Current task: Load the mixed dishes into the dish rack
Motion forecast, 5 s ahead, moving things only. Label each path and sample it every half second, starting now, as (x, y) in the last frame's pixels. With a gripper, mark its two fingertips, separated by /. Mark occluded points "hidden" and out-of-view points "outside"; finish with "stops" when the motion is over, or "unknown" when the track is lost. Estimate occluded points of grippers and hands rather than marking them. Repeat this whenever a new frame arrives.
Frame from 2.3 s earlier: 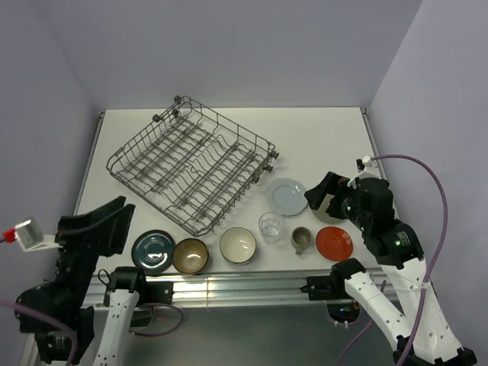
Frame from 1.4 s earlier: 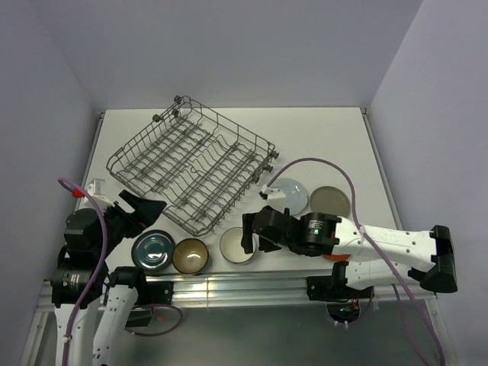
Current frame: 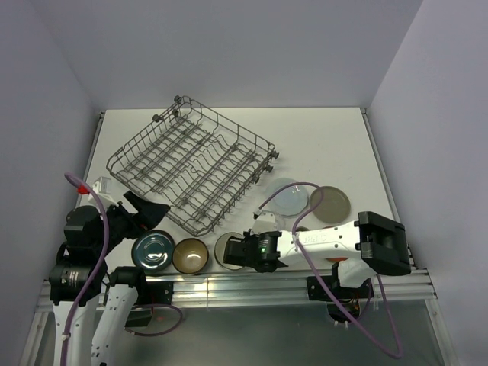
teal bowl with cream interior: (233, 251) (225, 248) (218, 232) (218, 224) (221, 219) (223, 217) (225, 218) (227, 219) (219, 183) hidden hidden
robot's left gripper: (151, 215)/(168, 206) (167, 215)/(182, 209) (186, 218)/(200, 216) (201, 221)/(213, 220) (211, 222)/(218, 221) (213, 221)/(217, 220) (214, 221)/(218, 220) (216, 223)/(220, 221) (206, 190)/(216, 188) (173, 161)/(193, 159) (171, 134)/(190, 135)
robot's right gripper: (250, 253)/(250, 253) (245, 248)/(246, 248) (235, 224)/(236, 224) (237, 219)/(238, 219) (239, 213)/(240, 213) (240, 211)/(241, 210) (238, 209)/(244, 208) (233, 208)/(260, 202) (254, 206)/(275, 201) (261, 209)/(281, 203) (262, 217)/(283, 212)

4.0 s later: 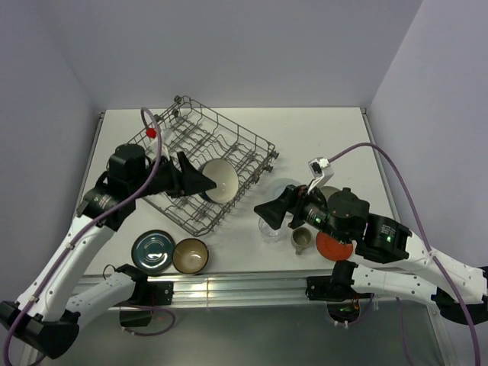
teal bowl with cream interior: (218, 181) hidden hidden (170, 146) (170, 144) (171, 143) (171, 143) (185, 151) (205, 170) (214, 182) (218, 182)
robot's left gripper: (204, 186)/(215, 184) (172, 160)/(192, 158) (171, 132)/(189, 133) (171, 121)/(171, 121) (156, 132)/(173, 130) (145, 151)/(159, 144) (159, 152)/(159, 151) (169, 149)/(169, 148) (201, 177)/(201, 177) (211, 190)/(211, 189) (214, 188)/(215, 188)
robot's right gripper: (254, 206)/(275, 201) (261, 209)/(281, 203) (263, 218)/(284, 212) (269, 221)/(290, 216) (266, 223)/(288, 217) (266, 225)/(287, 218) (264, 225)/(286, 219) (249, 211)/(272, 203) (218, 205)/(237, 194) (212, 199)/(231, 189) (212, 190)/(232, 183)

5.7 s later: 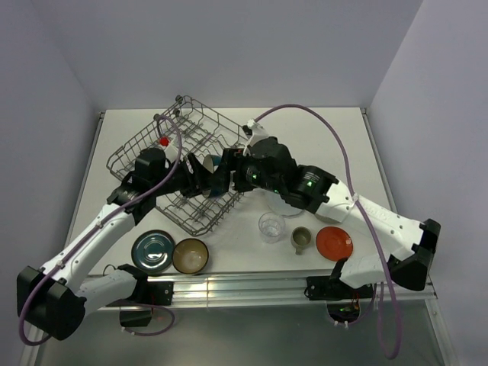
teal bowl with cream interior: (217, 176) (217, 166) (221, 153) (235, 158) hidden (236, 164) stops
brown patterned bowl: (191, 256) (191, 256) (191, 256) (191, 256) (191, 256) (191, 256) (191, 256) (191, 256) (190, 257) (199, 276) (216, 261)
robot's left gripper: (215, 186)/(223, 182) (190, 178)/(204, 165) (168, 182)/(186, 169) (165, 186)/(184, 173) (165, 188)/(184, 175) (163, 191)/(182, 178) (163, 191)/(181, 178) (163, 194)/(180, 181) (163, 197)/(180, 185) (165, 199)/(182, 187) (196, 193)/(205, 186)
robot's right gripper: (210, 179)/(230, 177) (209, 167)/(229, 167) (210, 150)/(231, 145) (233, 162)/(249, 153) (238, 167)/(252, 156) (226, 156)/(248, 145) (210, 228)/(233, 221) (196, 246)/(215, 245) (200, 256)/(210, 256) (213, 270)/(214, 270) (241, 248)/(243, 248)

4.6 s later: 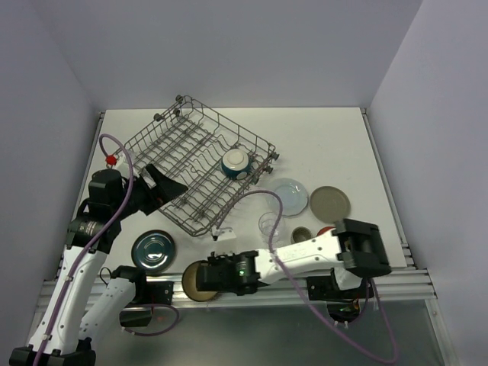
brown patterned bowl: (201, 281) (220, 256) (238, 231) (251, 213) (255, 205) (254, 200) (254, 199) (256, 200) (257, 201) stops
robot's left gripper: (170, 198)/(186, 187) (207, 195)/(214, 189) (238, 201)/(236, 193) (239, 202)/(237, 195) (239, 206)/(238, 199) (240, 206)/(239, 198) (240, 203)/(243, 194) (243, 203)/(252, 196) (243, 205)/(254, 199) stops
robot's right gripper: (218, 275)/(219, 274) (251, 231)/(253, 231) (255, 214)/(256, 214) (257, 210)/(258, 210) (262, 201)/(263, 201) (258, 198)/(259, 198) (259, 197)/(260, 197) (262, 199)/(263, 199) stops

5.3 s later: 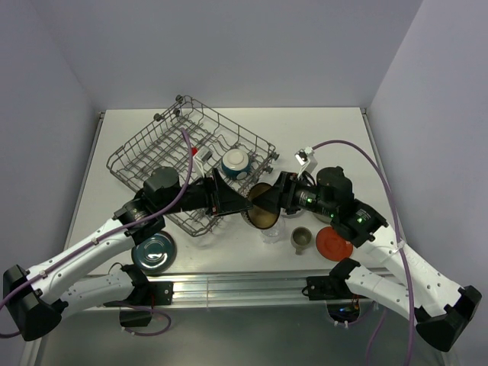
brown patterned bowl: (260, 206) (246, 201) (221, 180) (192, 164) (176, 148) (166, 139) (167, 135) (171, 134) (182, 143) stops
robot's left gripper: (245, 207)/(252, 204) (231, 202)/(242, 198) (204, 180)/(218, 174) (180, 162)/(198, 155) (168, 144)/(186, 137) (157, 133)/(176, 127) (159, 129)/(177, 126) (162, 127)/(181, 123) (168, 130)/(190, 125) (169, 125)/(193, 117) (180, 157)/(204, 149)
robot's right gripper: (254, 199)/(267, 199) (255, 199)/(271, 197) (258, 196)/(276, 194) (262, 199)/(281, 198) (263, 204)/(281, 204) (264, 204)/(281, 205) (263, 204)/(281, 204) (267, 204)/(287, 205) (274, 207)/(294, 208) (280, 219)/(297, 223) (282, 228)/(282, 228)

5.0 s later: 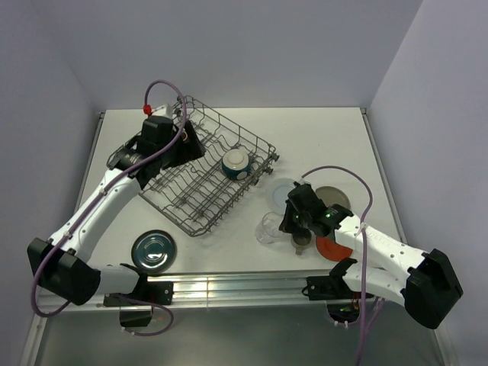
clear drinking glass: (271, 228) (264, 211) (256, 202) (248, 193) (242, 185) (241, 185) (239, 184) (209, 166) (161, 142) (143, 155) (143, 159)
robot's left gripper: (180, 157)/(204, 149) (203, 177)/(221, 170) (227, 188)/(229, 185) (229, 193)/(225, 191) (233, 195)/(227, 195) (233, 192)/(228, 191) (233, 190)/(229, 188) (202, 171)/(204, 165) (145, 150)/(163, 141) (134, 156)/(153, 151) (132, 160)/(155, 154)
robot's right gripper: (282, 228)/(282, 228) (275, 211)/(276, 211) (265, 204)/(266, 204) (255, 193)/(256, 193) (250, 185)/(250, 185) (248, 186)/(248, 186) (246, 184)/(248, 185) (266, 173)/(284, 182) (293, 184)/(319, 192) (303, 203)/(330, 212) (307, 209)/(333, 218)

